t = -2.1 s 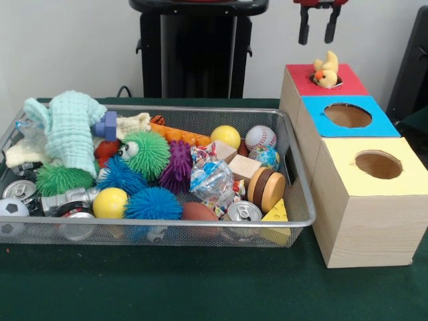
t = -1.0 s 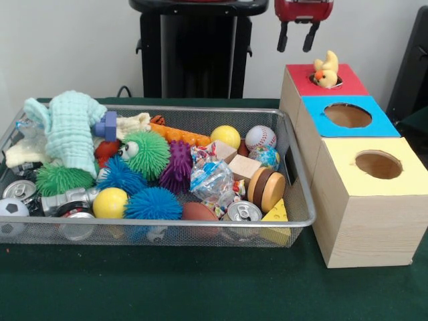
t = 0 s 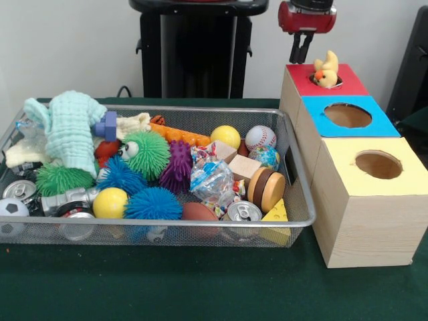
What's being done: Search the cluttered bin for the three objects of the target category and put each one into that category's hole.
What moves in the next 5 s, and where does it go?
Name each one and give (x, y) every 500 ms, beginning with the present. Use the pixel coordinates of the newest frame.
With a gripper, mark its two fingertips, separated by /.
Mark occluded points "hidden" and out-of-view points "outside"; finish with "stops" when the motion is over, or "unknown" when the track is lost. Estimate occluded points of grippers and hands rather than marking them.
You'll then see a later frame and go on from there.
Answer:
gripper: (293, 62)/(293, 62) (304, 59)/(304, 59) (306, 59)/(306, 59) (304, 63)/(304, 63) (315, 64)/(315, 64) (324, 64)/(324, 64) (302, 73)/(302, 73) (295, 75)/(295, 75) (296, 74)/(296, 74) (287, 61)/(287, 61) (283, 39)/(283, 39)

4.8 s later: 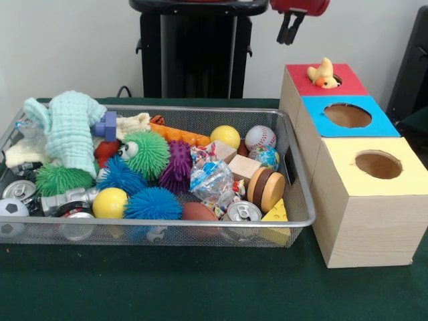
gripper: (281, 42)/(281, 42) (287, 38)/(287, 38) (292, 44)/(292, 44) (302, 52)/(302, 52) (310, 53)/(310, 53) (312, 62)/(312, 62) (322, 79)/(322, 79) (328, 90)/(328, 90) (327, 93)/(327, 93) (326, 92)/(326, 92) (325, 85)/(325, 85)

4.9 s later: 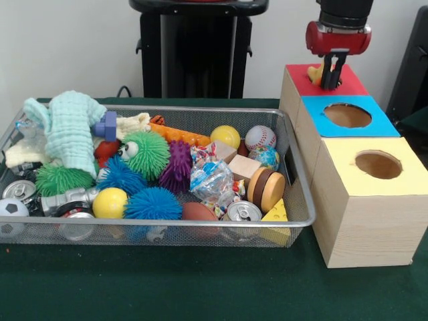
gripper: (325, 89)/(325, 89) (335, 74)/(335, 74) (338, 68)/(338, 68) (313, 79)/(313, 79) (303, 86)/(303, 86) (310, 82)/(310, 82) (296, 75)/(296, 75) (221, 72)/(195, 70) (183, 59)/(157, 56) (195, 53)/(167, 51) (204, 58)/(176, 57)

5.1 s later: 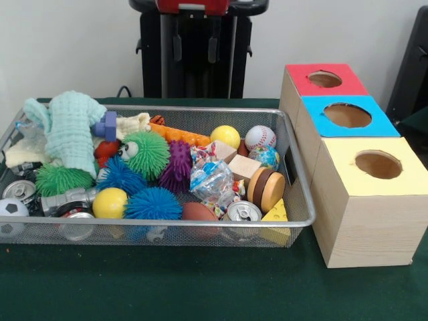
orange striped toy tiger: (155, 125) (155, 125) (155, 125) (155, 125) (155, 125) (154, 126) (147, 122) stops
gripper: (205, 61)/(177, 60) (223, 95)/(198, 95) (222, 107)/(199, 108) (202, 110)/(180, 112) (194, 115)/(173, 117) (192, 124)/(173, 128) (166, 114)/(146, 116) (144, 91)/(122, 92) (145, 88)/(123, 89) (169, 94)/(148, 96) (166, 98)/(146, 101)

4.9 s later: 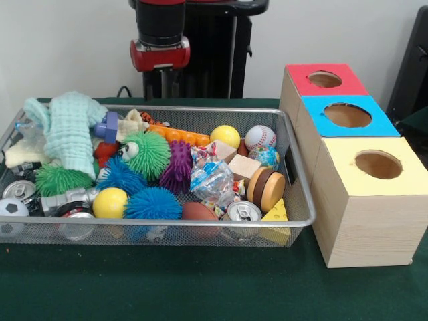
gripper: (169, 99)/(149, 101) (147, 95)/(126, 97) (162, 98)/(143, 101) (179, 103)/(160, 107) (177, 103)/(158, 107) (168, 102)/(149, 106) (150, 100)/(130, 102) (145, 100)/(124, 101) (150, 104)/(130, 105) stops

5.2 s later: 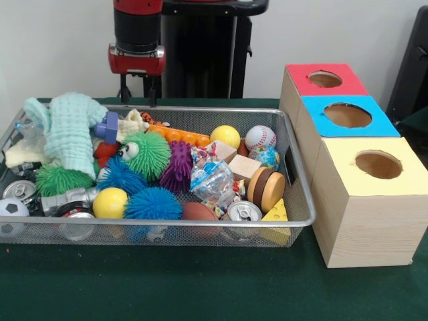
gripper: (146, 103)/(125, 103) (134, 92)/(112, 90) (135, 93)/(113, 92) (141, 100)/(119, 98) (141, 100)/(119, 99) (146, 105)/(125, 105) (165, 124)/(145, 124) (163, 127)/(143, 127) (159, 129)/(138, 129) (143, 129)/(143, 129) (140, 126)/(140, 126)

